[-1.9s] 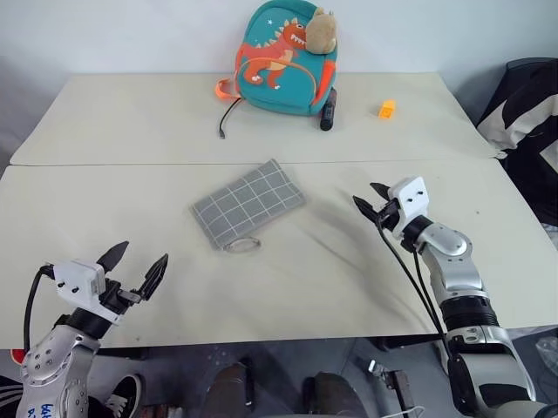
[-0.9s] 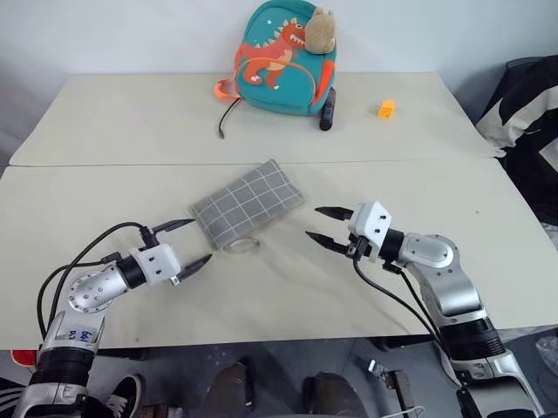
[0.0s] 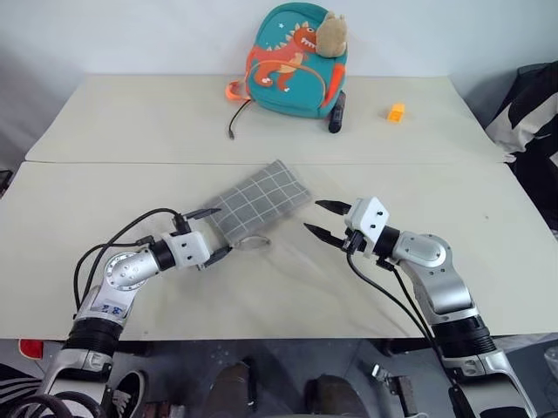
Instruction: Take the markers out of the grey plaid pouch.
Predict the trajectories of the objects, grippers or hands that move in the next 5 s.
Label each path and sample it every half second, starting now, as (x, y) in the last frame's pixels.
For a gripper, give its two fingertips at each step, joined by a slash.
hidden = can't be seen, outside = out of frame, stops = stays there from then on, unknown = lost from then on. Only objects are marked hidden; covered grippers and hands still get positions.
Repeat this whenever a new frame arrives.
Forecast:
grey plaid pouch: (257, 204) (264, 202) (270, 203) (276, 203) (279, 206) (276, 213) (274, 217) (276, 216) (278, 215) (285, 218) (297, 222)
left gripper: (221, 209)/(233, 247) (236, 215)/(242, 243) (247, 223)/(249, 239) (257, 229)/(255, 236) (259, 232)/(258, 238) (247, 237)/(245, 244) (238, 241)/(237, 248) (239, 241)/(239, 249) (242, 241)/(243, 249) (247, 240)/(248, 249) (262, 241)/(263, 250)
right gripper: (315, 202)/(303, 223) (301, 213)/(289, 232) (283, 226)/(272, 244) (268, 236)/(256, 252) (270, 240)/(266, 245) (311, 228)/(308, 231) (333, 223)/(331, 226) (337, 212)/(326, 227) (338, 200)/(328, 214) (298, 226)/(295, 232) (291, 230)/(285, 238)

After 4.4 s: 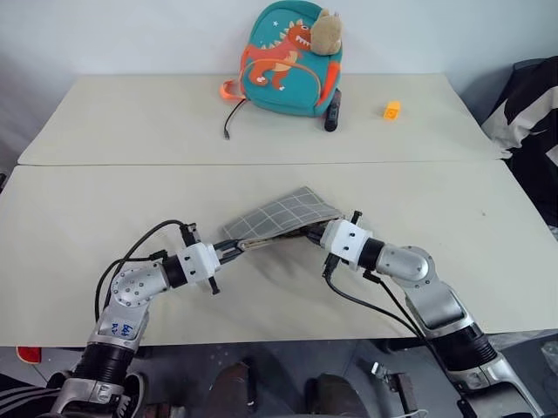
grey plaid pouch: (282, 217) (297, 222) (295, 222) (292, 221) (291, 223) (290, 223) (289, 223) (292, 223) stops
left gripper: (243, 239)/(244, 248) (262, 241)/(263, 250) (261, 242)/(262, 250) (259, 242)/(260, 251) (258, 242)/(259, 251) (256, 241)/(257, 251) (257, 241)/(258, 251) (259, 241)/(260, 250) stops
right gripper: (300, 226)/(297, 230) (290, 230)/(285, 239) (292, 228)/(286, 238) (294, 226)/(287, 237) (296, 226)/(289, 239) (298, 225)/(290, 240) (298, 224)/(290, 241) (295, 222)/(287, 239) (297, 221)/(288, 243) stops

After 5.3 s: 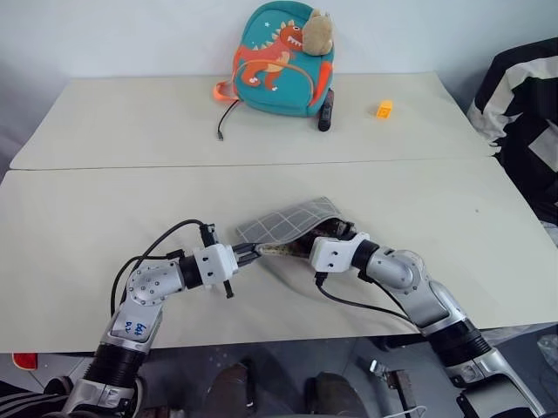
grey plaid pouch: (295, 226) (294, 227) (294, 227) (292, 228) (296, 226) (307, 224) (303, 220) (287, 210) (279, 202) (281, 203) (284, 204)
pale blue highlighter with green cap: hidden hidden hidden hidden hidden hidden (307, 228) (322, 220) (362, 225) (376, 223) (387, 221)
left gripper: (262, 243)/(262, 252) (264, 245)/(265, 253) (266, 244)/(267, 253) (269, 242)/(270, 252) (265, 239)/(268, 248) (266, 236)/(269, 245) (267, 231)/(269, 239) (257, 228)/(259, 234) (242, 221)/(244, 227) stops
right gripper: (298, 225)/(289, 243) (298, 223)/(289, 242) (292, 223)/(283, 240) (282, 224)/(275, 237) (280, 227)/(276, 237) (289, 233)/(288, 239) (296, 221)/(295, 231) (317, 210)/(315, 227) (359, 212)/(353, 230) (363, 186)/(346, 210) (356, 172)/(334, 197)

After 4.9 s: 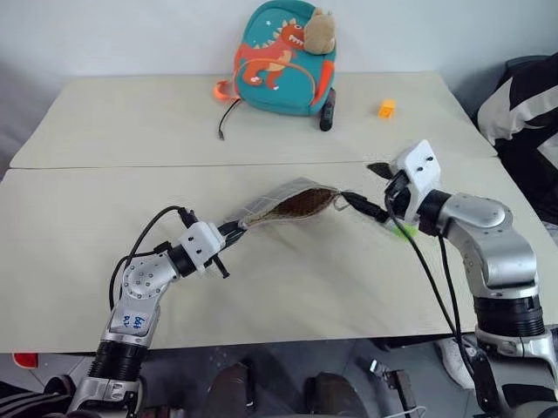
grey plaid pouch: (282, 203) (289, 208) (303, 215) (303, 218) (301, 219) (296, 224) (295, 225) (289, 226) (296, 227) (298, 219) (305, 221)
left gripper: (244, 221)/(247, 227) (249, 224)/(253, 231) (269, 232)/(272, 239) (272, 229)/(276, 237) (273, 232)/(277, 241) (271, 237)/(276, 245) (270, 239)/(274, 248) (269, 242)/(272, 250) (273, 243)/(276, 252) (269, 234)/(274, 243) (260, 226)/(263, 233)
right gripper: (366, 165)/(341, 193) (314, 199)/(308, 210) (289, 216)/(284, 228) (279, 218)/(275, 231) (276, 220)/(272, 233) (270, 225)/(265, 236) (266, 227)/(263, 237) (261, 231)/(259, 237) (269, 234)/(268, 240) (288, 225)/(287, 232) (312, 229)/(311, 238)

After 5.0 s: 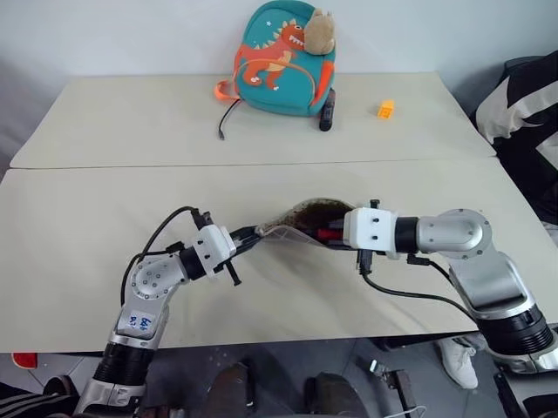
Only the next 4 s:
grey plaid pouch: (305, 221) (295, 211) (283, 210) (260, 193) (242, 182) (201, 179) (151, 201) (144, 208) (144, 208)
black marker with red cap: (309, 233) (310, 216) (339, 190) (354, 213) (365, 233) stops
left gripper: (260, 226)/(263, 233) (259, 229)/(263, 236) (240, 226)/(244, 232) (219, 211)/(223, 216) (202, 200)/(207, 204) (166, 194)/(170, 198) (108, 215)/(112, 218) (94, 237)/(117, 247) (51, 246)/(82, 256)
right gripper: (312, 229)/(311, 238) (324, 210)/(323, 223) (361, 191)/(357, 205) (372, 217)/(366, 228) (381, 239)/(367, 251) (377, 204)/(352, 231) (365, 201)/(342, 231) (377, 200)/(353, 230) (416, 205)/(390, 229)

